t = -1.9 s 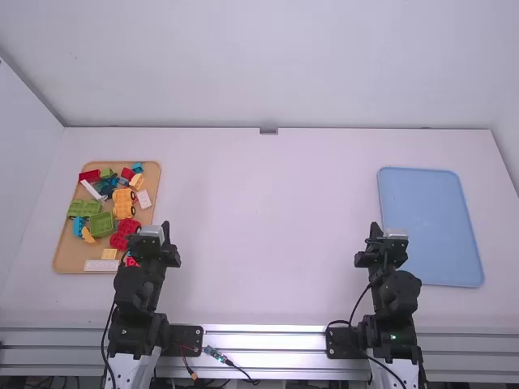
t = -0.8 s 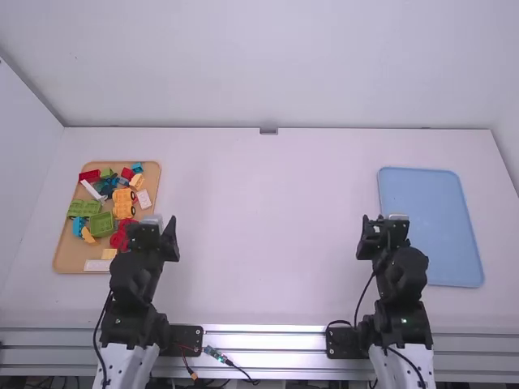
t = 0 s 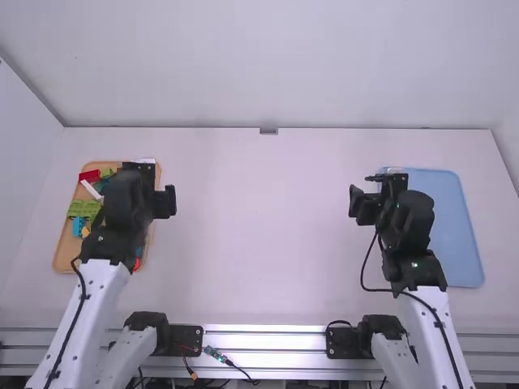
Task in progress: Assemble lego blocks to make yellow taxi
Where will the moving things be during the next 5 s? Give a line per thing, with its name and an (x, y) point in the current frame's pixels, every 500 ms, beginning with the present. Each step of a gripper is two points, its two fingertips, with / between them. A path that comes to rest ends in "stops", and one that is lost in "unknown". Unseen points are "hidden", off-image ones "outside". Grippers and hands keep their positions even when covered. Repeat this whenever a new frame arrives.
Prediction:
yellow wheeled car base: hidden (123, 203) (123, 203) (123, 203) (123, 203) (123, 203) (123, 203) (124, 203) (166, 205) (209, 208) (245, 217)
robot's left gripper: (140, 187)/(171, 188) (103, 180)/(139, 175) (97, 188)/(129, 184) (100, 191)/(131, 189) (106, 195)/(136, 192) (113, 197)/(137, 194) (115, 196)/(134, 193) (115, 195)/(132, 191) (113, 188)/(130, 183) (175, 164)/(192, 167) (264, 206)/(269, 225)
robot's right gripper: (352, 186)/(383, 185) (346, 171)/(383, 169) (344, 169)/(381, 166) (343, 168)/(380, 165) (341, 168)/(379, 164) (339, 169)/(377, 164) (339, 168)/(377, 164) (339, 168)/(377, 163) (339, 168)/(377, 163) (340, 170)/(377, 167) (351, 174)/(388, 175)

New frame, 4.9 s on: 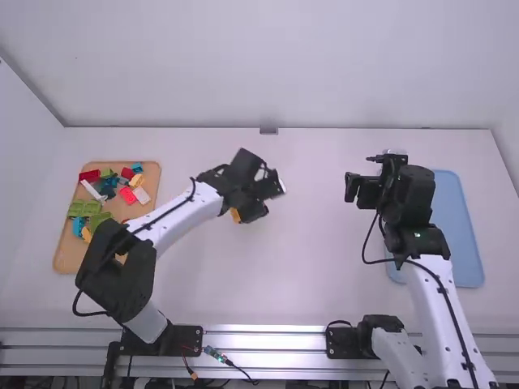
yellow wheeled car base: (242, 210) (257, 245) (260, 247) (266, 245) stops
robot's left gripper: (254, 193)/(262, 210) (274, 236)/(274, 256) (273, 243)/(274, 262) (279, 237)/(280, 255) (277, 233)/(279, 252) (269, 218)/(273, 250) (177, 167)/(207, 186) (83, 227)/(112, 199) (79, 249)/(95, 217) (100, 255)/(109, 236) (106, 261)/(113, 242)

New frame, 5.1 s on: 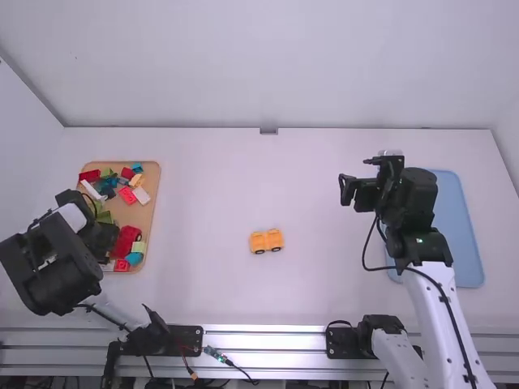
green dump bucket piece: (101, 223) (101, 222) (101, 221) (102, 218) (103, 213) (106, 209) stops
long white plate: (97, 265) (98, 263) (98, 261) (98, 258) (98, 253) (98, 253) (99, 259) stops
robot's left gripper: (106, 262)/(114, 243) (105, 261)/(112, 242) (101, 256)/(107, 239) (102, 254)/(108, 235) (104, 250)/(110, 229) (106, 248)/(112, 226) (108, 258)/(115, 235) (100, 247)/(107, 223) (105, 250)/(112, 231) (106, 247)/(110, 236) (110, 242)/(111, 239)

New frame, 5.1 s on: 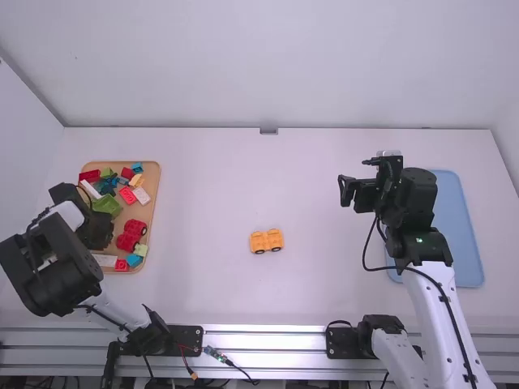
robot's left gripper: (108, 240)/(109, 236) (108, 231)/(109, 225) (164, 227)/(166, 221) (210, 236)/(211, 230) (224, 244)/(225, 238) (225, 256)/(227, 234) (223, 255)/(230, 225) (226, 205)/(258, 202) (235, 192)/(252, 219) (233, 212)/(226, 246) (234, 218)/(230, 252)
robot's right gripper: (341, 177)/(377, 174) (341, 177)/(377, 174) (340, 177)/(377, 174) (340, 178)/(376, 175) (340, 178)/(376, 175) (340, 178)/(376, 175) (340, 178)/(376, 175) (340, 178)/(376, 175) (334, 181)/(369, 173) (304, 231)/(320, 197) (298, 237)/(309, 207)

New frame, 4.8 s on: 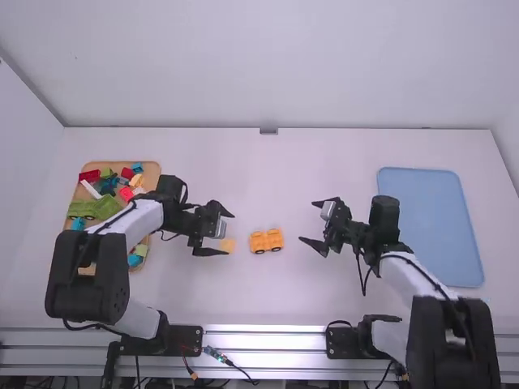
yellow square brick: (227, 245) (227, 245) (227, 245) (228, 244) (229, 240) (229, 235) (237, 233) (255, 235) (257, 235) stops
robot's left gripper: (234, 218)/(228, 252) (233, 225)/(230, 258) (233, 230)/(231, 262) (232, 235)/(230, 253) (232, 239)/(231, 247) (232, 231)/(233, 238) (234, 227)/(236, 235) (253, 226)/(254, 234) (257, 230)/(257, 238) (264, 231)/(264, 239) (265, 230)/(265, 238)
robot's right gripper: (300, 237)/(312, 204) (284, 252)/(289, 220) (274, 256)/(276, 224) (274, 256)/(275, 226) (273, 255)/(275, 225) (272, 254)/(273, 223) (269, 254)/(268, 225) (267, 249)/(267, 231) stops

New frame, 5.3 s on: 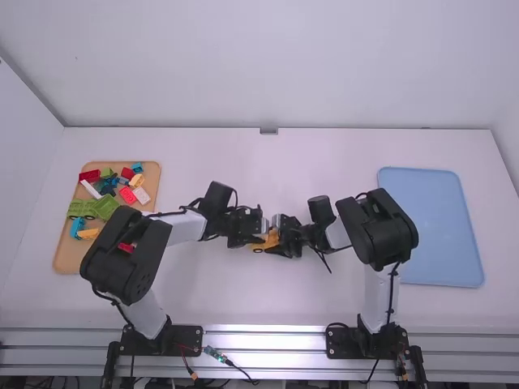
robot's left gripper: (264, 230)/(264, 238) (263, 230)/(263, 238) (262, 229)/(262, 237) (261, 232)/(262, 240) (259, 228)/(261, 247) (256, 222)/(258, 238) (260, 236)/(260, 236) (259, 235)/(259, 235) (261, 236)/(261, 236) (260, 232)/(260, 232) (209, 168)/(231, 195)

